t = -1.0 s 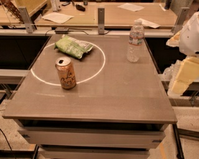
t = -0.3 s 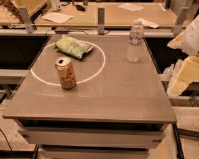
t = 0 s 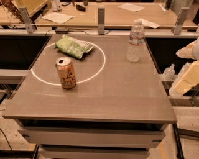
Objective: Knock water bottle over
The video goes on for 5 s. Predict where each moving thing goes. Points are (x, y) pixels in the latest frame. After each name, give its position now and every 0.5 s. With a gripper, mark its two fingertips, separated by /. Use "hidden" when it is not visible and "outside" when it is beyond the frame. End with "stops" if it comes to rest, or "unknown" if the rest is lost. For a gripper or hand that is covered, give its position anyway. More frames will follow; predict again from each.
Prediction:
robot gripper: (172, 94)/(177, 54) (176, 92)/(188, 60) (176, 89)/(193, 59) (170, 91)/(193, 63) (167, 88)/(190, 61) (162, 80)/(177, 54) (158, 75)/(166, 48) (151, 68)/(161, 45) (145, 61)/(155, 41) (138, 58)/(150, 39) (133, 54)/(146, 36)

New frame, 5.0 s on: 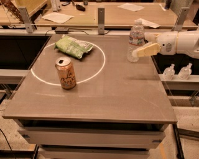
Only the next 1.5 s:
clear plastic water bottle: (136, 42) (134, 41) (121, 50) (109, 58)
robot gripper: (133, 54)/(146, 36) (128, 50)/(140, 35) (124, 45)/(131, 36) (123, 41)/(125, 38)

